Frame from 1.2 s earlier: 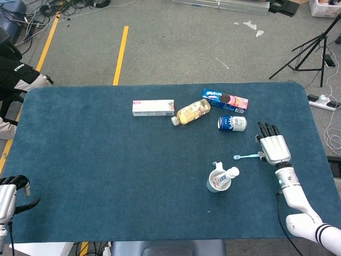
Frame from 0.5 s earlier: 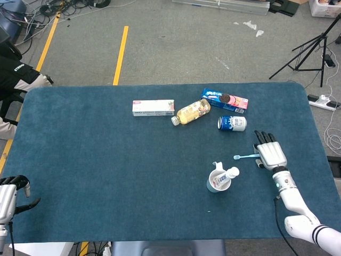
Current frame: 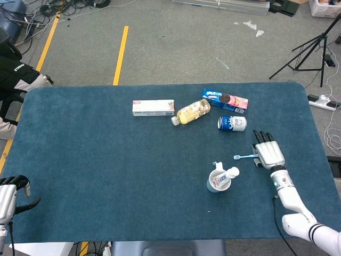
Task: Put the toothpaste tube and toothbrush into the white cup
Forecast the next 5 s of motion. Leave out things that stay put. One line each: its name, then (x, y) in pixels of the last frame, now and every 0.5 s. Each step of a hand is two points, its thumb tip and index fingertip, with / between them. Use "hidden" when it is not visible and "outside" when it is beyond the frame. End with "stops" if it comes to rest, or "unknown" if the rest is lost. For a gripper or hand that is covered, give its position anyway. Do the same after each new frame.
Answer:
light blue toothbrush: (254, 156) (254, 156) (254, 156) (253, 156) (253, 156) (254, 154) (253, 150) (245, 148) (230, 154) (215, 164) (215, 169)
right robot hand: (255, 159)/(255, 153) (254, 158)/(254, 153) (253, 158)/(253, 153) (252, 158)/(252, 153) (251, 157)/(251, 154) (251, 156)/(251, 152) (250, 151)/(251, 148) (243, 151)/(243, 146) (230, 157)/(228, 151) (215, 167)/(212, 161) (214, 173)/(210, 167)

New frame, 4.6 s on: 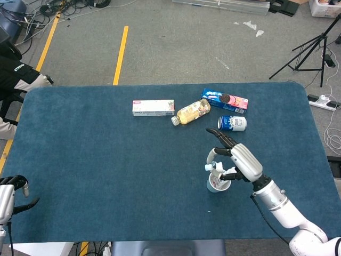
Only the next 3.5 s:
light blue toothbrush: (212, 166) (216, 170) (218, 175) (218, 181) (220, 187) (223, 188) stops
left robot hand: (39, 198)/(27, 196) (39, 198)/(26, 196) (39, 198)/(26, 196) (39, 198)/(26, 196) (39, 198)/(26, 196) (39, 198)/(27, 195) (39, 197)/(28, 191) (38, 196)/(29, 187)
right robot hand: (212, 170)/(208, 163) (214, 174)/(210, 167) (217, 178)/(213, 171) (218, 181)/(212, 171) (221, 182)/(212, 168) (234, 182)/(225, 164) (258, 180)/(252, 160) (282, 178)/(279, 155)

